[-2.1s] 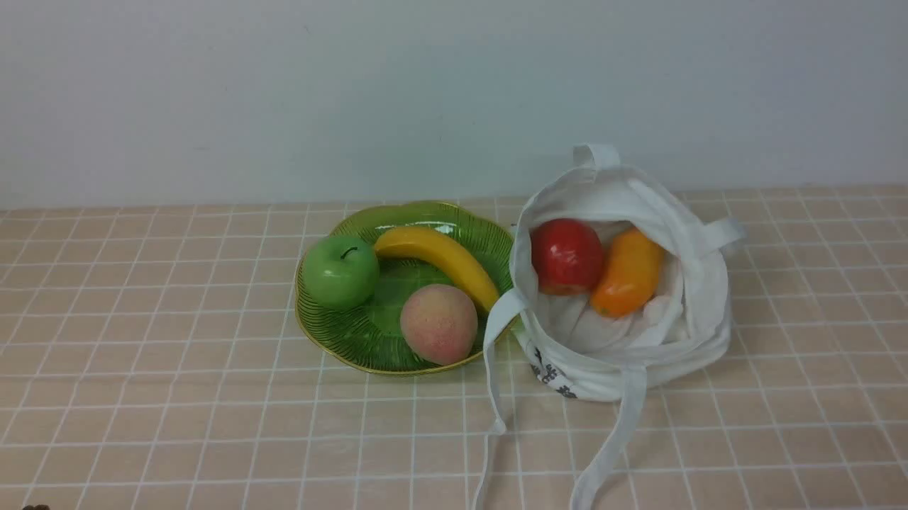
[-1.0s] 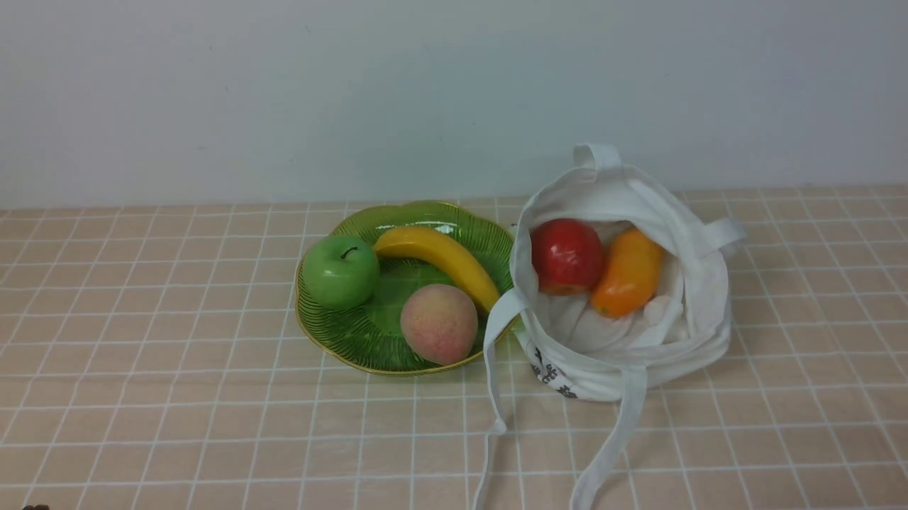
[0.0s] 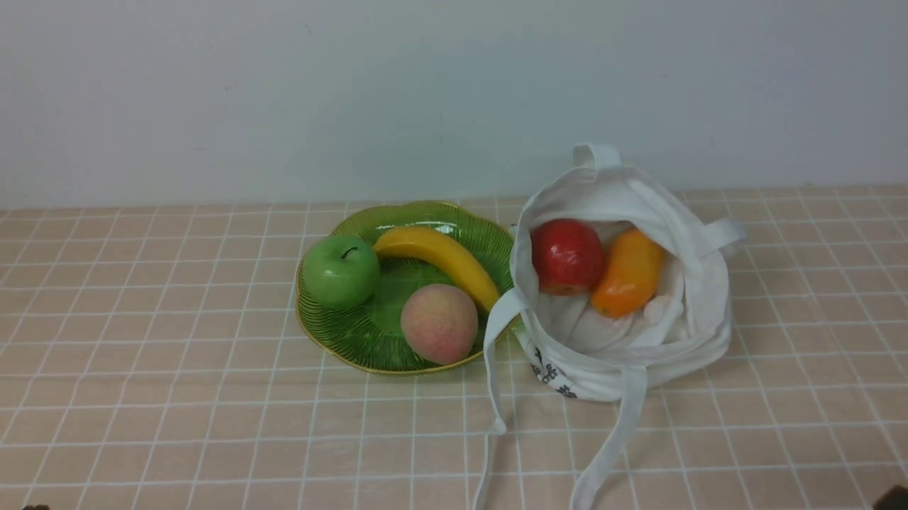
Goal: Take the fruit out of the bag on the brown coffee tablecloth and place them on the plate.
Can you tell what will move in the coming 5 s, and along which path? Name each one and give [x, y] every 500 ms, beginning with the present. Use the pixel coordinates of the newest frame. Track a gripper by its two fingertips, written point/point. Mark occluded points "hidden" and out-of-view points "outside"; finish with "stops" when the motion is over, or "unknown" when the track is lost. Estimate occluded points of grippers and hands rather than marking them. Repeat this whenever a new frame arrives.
orange mango: [629, 272] [629, 272] [629, 272] [629, 272] [629, 272] [630, 274] [631, 276] [638, 282] [667, 286] [688, 272] [467, 177]
red apple: [566, 256] [566, 256] [566, 256] [566, 256] [566, 256] [567, 256] [567, 256] [573, 259] [590, 281] [614, 302] [614, 302]
robot's right gripper: outside outside outside [734, 332]/[736, 332] [643, 204]/[668, 201] [615, 282]/[667, 283] [611, 265]/[666, 286] [612, 275]/[657, 292] [633, 278]/[686, 289] [658, 279]/[713, 283] [448, 198]/[495, 192]

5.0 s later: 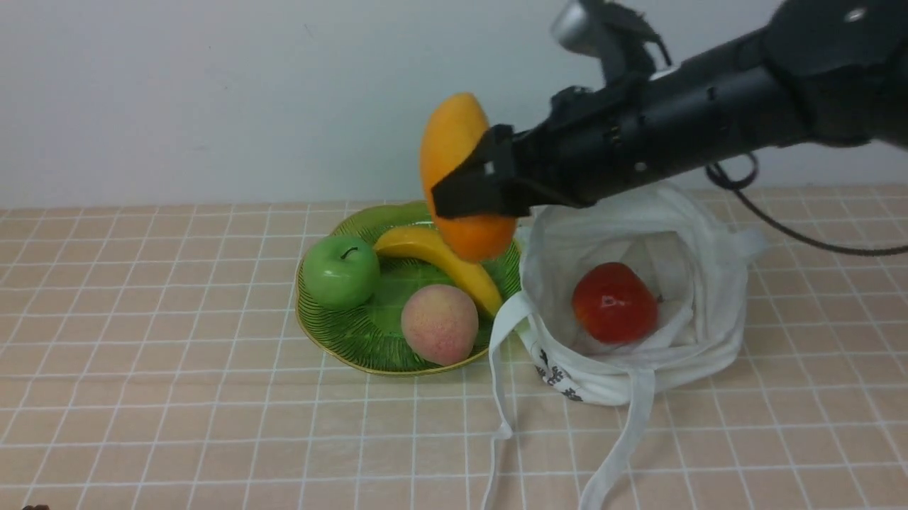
orange mango: [467, 177] [409, 210] [410, 234] [411, 259] stops
robot's right gripper: [448, 198]/[495, 192] [383, 228]/[429, 222] [380, 236]/[437, 228] outside [836, 37]/[836, 37] [905, 338]/[905, 338] [895, 411]/[895, 411] [887, 433]/[887, 433] outside outside outside

